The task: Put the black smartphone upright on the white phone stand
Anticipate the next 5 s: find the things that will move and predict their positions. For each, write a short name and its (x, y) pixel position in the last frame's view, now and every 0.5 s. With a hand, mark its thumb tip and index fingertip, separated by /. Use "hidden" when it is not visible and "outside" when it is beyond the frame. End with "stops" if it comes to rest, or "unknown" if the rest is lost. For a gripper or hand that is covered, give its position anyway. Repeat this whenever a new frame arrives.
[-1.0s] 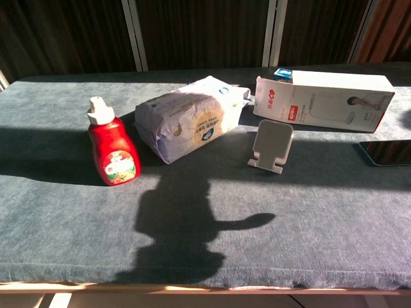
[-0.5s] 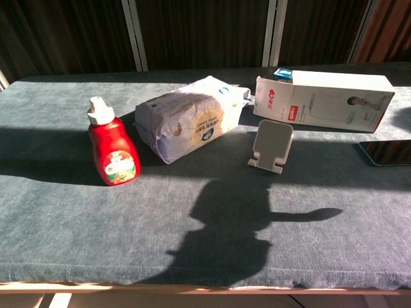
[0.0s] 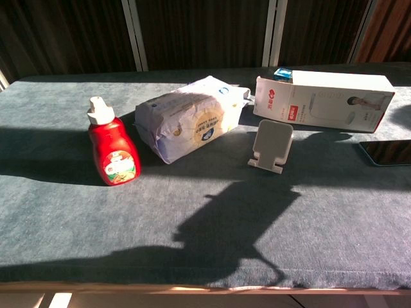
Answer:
black smartphone: (403, 153) (403, 153) (403, 152) (400, 151) (397, 150) (394, 147) (389, 132) (370, 113) (331, 109) (313, 78) (297, 109)
five-fingered robot hand: outside outside (410, 162)/(409, 135) (410, 162)/(406, 136) (410, 162)/(402, 135) (410, 158)/(400, 132) (410, 140)/(397, 110) (401, 118)/(373, 83) (360, 105)/(324, 75) (344, 67)/(304, 44) (322, 100)/(279, 83)

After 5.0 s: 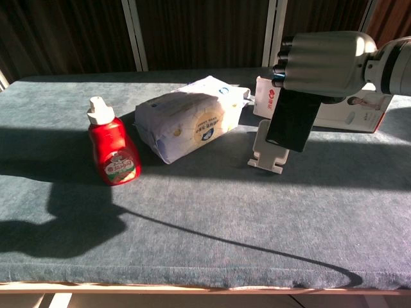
black smartphone: (297, 109) (285, 121) (276, 129) (275, 130) (284, 132) (281, 133) (286, 130) (281, 130) (282, 127) stops
five-fingered robot hand: (322, 100)/(279, 83) (310, 109)/(265, 99) (301, 114)/(256, 108) (300, 116)/(253, 109) (310, 117)/(261, 111) (308, 118)/(258, 111) (313, 117)/(243, 106) (310, 118)/(241, 105) (311, 119)/(240, 99) (319, 120)/(248, 84) outside

